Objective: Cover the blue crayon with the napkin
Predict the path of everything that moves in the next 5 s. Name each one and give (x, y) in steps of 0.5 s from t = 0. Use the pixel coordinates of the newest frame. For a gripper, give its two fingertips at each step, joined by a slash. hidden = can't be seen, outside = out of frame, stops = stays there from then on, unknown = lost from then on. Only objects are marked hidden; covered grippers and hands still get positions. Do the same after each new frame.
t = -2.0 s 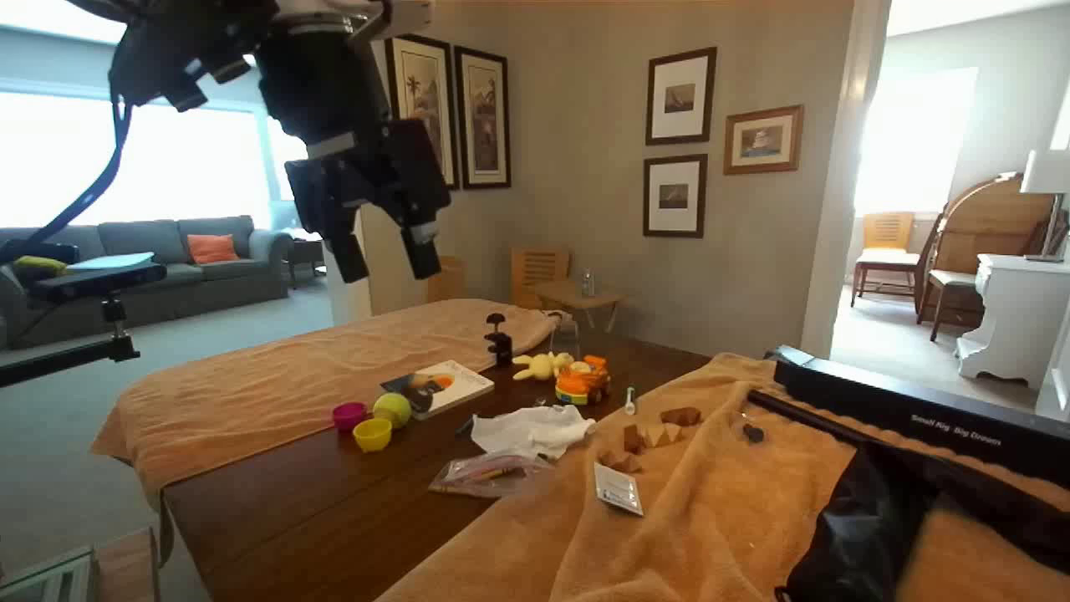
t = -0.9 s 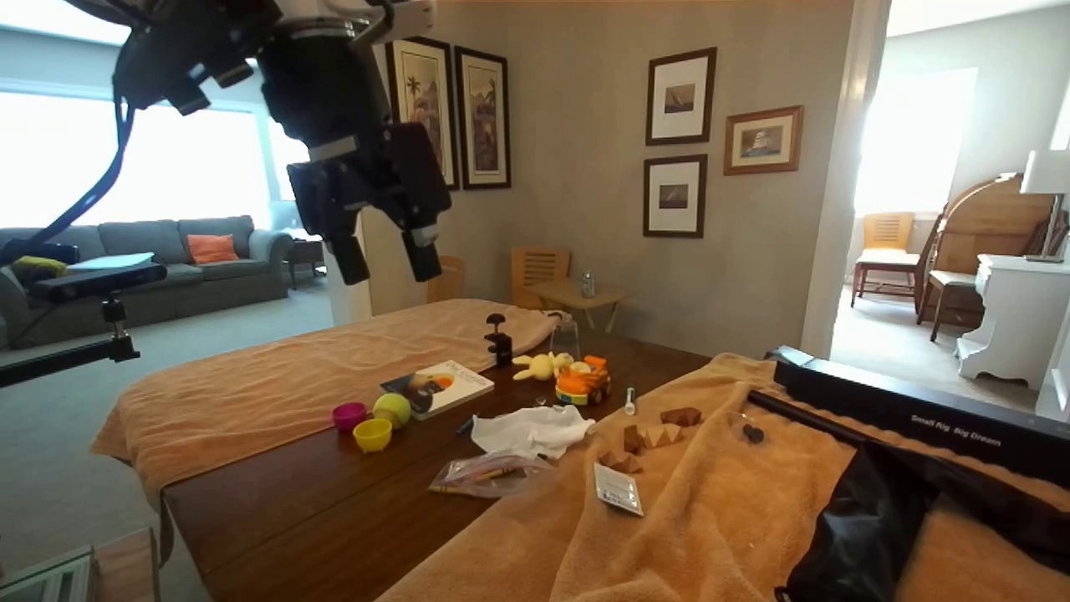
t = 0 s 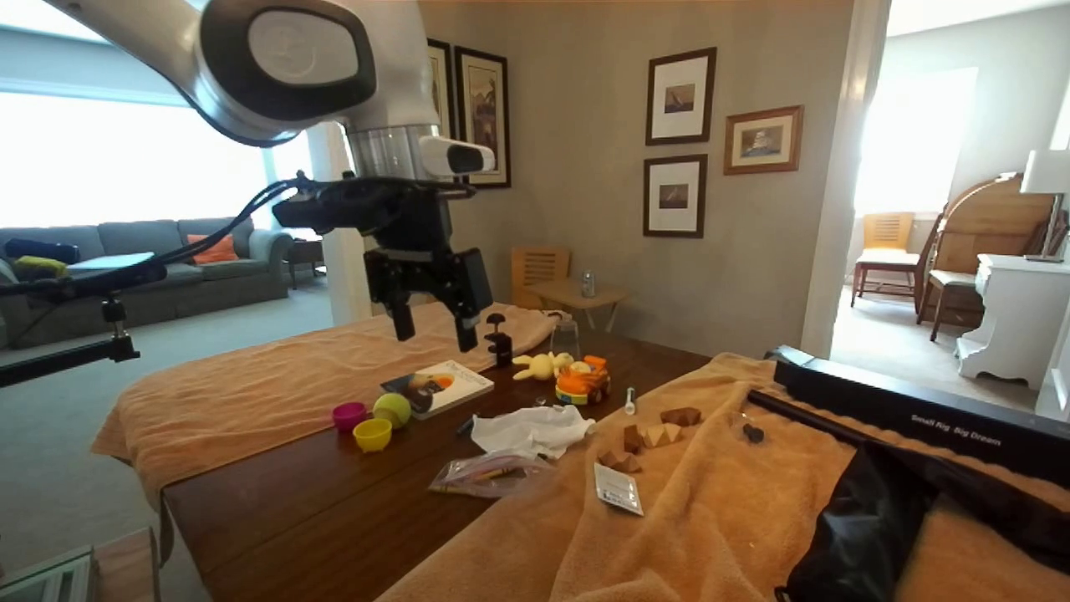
gripper: (469, 348)/(412, 339) (503, 362)/(450, 351) (524, 368)/(477, 352) (528, 378)/(484, 360) (546, 416)/(509, 393) (548, 423)/(527, 407) (545, 419)/(540, 415) (554, 416)/(554, 416) (554, 420)/(554, 420) (556, 420)/(551, 416) (548, 422)/(528, 407)

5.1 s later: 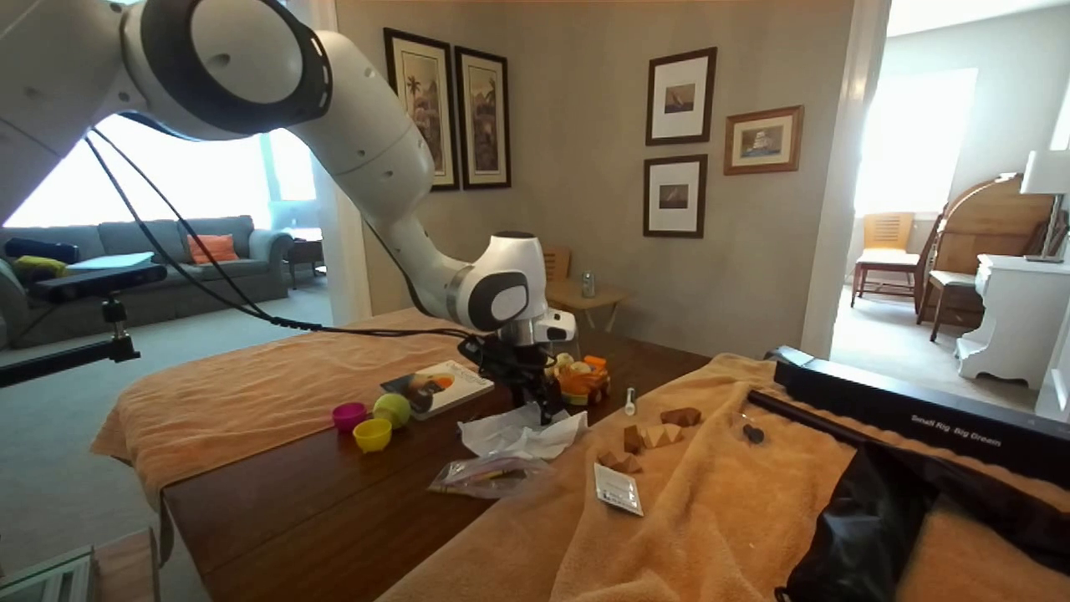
gripper: (545, 425)/(520, 408) (532, 422)/(504, 403) (515, 416)/(487, 399) (516, 407)/(486, 392) (528, 392)/(500, 380) (526, 399)/(515, 391) (527, 401)/(527, 401) (541, 416)/(541, 416) (547, 429)/(543, 421) (549, 436)/(538, 414) (539, 432)/(522, 407)

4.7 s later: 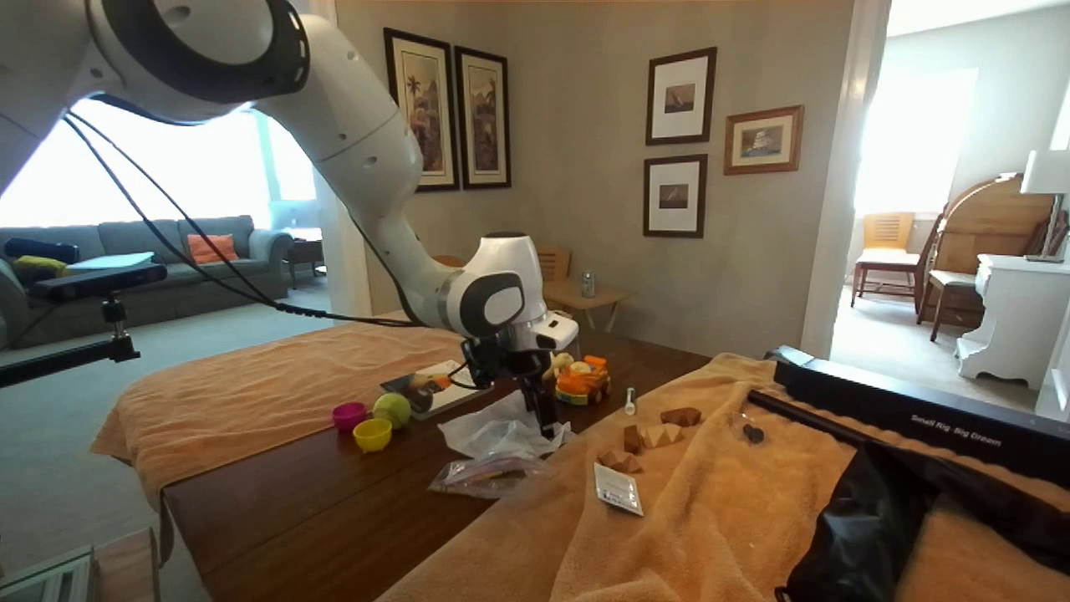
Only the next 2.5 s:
white paper napkin: (507, 428) (496, 425) (486, 421) stops
gripper: (547, 436)/(533, 411) (535, 429)/(517, 405) (527, 424)/(506, 403) (518, 405)/(490, 391) (506, 379)/(475, 370) (482, 361)/(452, 354)

